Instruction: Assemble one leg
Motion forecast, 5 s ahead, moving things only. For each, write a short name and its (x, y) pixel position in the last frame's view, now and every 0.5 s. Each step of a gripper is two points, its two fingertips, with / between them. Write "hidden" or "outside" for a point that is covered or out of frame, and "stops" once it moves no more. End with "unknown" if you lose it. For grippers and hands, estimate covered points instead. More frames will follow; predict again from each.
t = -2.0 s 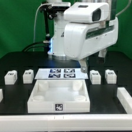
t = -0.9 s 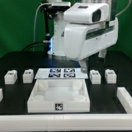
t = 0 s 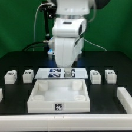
white square tabletop: (59, 96) (59, 96) (59, 96) (60, 95) (63, 96) (81, 100) (96, 103) stops
gripper: (69, 75)/(74, 67) (60, 87)/(60, 78) (59, 86)/(59, 81) (59, 84)/(59, 83) (59, 84)/(59, 83) (75, 88)/(75, 87) (91, 92)/(91, 91) (90, 93)/(90, 92) (91, 98)/(89, 88) (91, 98)/(89, 88) (90, 81)/(92, 74)

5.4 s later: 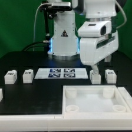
white table leg with tags: (111, 77) (111, 77) (111, 77) (111, 77) (111, 77) (111, 77) (111, 77) (111, 76) (112, 76) (112, 73) (111, 61)
gripper: (99, 73)/(108, 67) (98, 72)/(115, 68) (101, 73)/(120, 69) (103, 69)/(122, 66) (105, 71)/(123, 69) (104, 73)/(122, 71) (104, 76)/(121, 74) (106, 76)/(120, 75) (109, 76)/(117, 75) (109, 74)/(117, 73) (107, 61)/(116, 59)

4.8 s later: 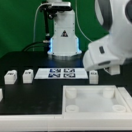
white table leg with tags: (112, 68) (112, 55) (114, 52) (121, 49) (123, 52) (125, 70) (125, 84) (123, 88) (120, 91) (118, 92) (117, 93)
gripper: (108, 67)/(116, 65) (107, 54)/(117, 51) (106, 51)/(117, 49) (119, 41)/(130, 39) (116, 45)/(128, 44) (122, 68)/outside (119, 81)/(131, 79) (116, 86)/(127, 84) (114, 87)/(126, 85) (112, 87)/(124, 85) (111, 90)/(122, 88)

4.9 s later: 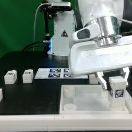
white square tabletop: (92, 103) (94, 103) (94, 103) (94, 103) (94, 103) (94, 103) (94, 103) (95, 103) (96, 103) stops
white table leg with tags: (117, 93) (119, 94) (119, 94) (119, 94) (119, 94) (119, 94) (119, 94) (121, 94) stops
gripper: (110, 90)/(122, 88) (111, 91)/(123, 89) (104, 93)/(129, 88) (105, 92)/(130, 87) (105, 85)/outside (107, 88)/outside (110, 90)/(131, 83) (116, 88)/(130, 87) (117, 87)/(129, 90) (117, 86)/(126, 91) (109, 89)/outside

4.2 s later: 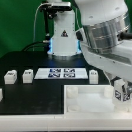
gripper: (117, 87)/(127, 91) (115, 87)/(128, 92) (108, 91)/outside (105, 96)/outside (113, 94)/(126, 92) (114, 93)/(123, 96) (115, 92)/(120, 96) (113, 88)/outside (110, 92)/outside (113, 94)/(131, 92) (115, 92)/(126, 95)

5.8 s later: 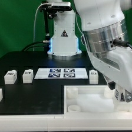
gripper: (114, 89)/(127, 98) (108, 91)/outside (110, 93)/outside (117, 91)/(129, 93) (122, 91)/(128, 96) (120, 90)/(131, 97) (113, 91)/outside (110, 94)/outside (116, 93)/(129, 93) (119, 91)/(128, 94) (120, 91)/(125, 96)

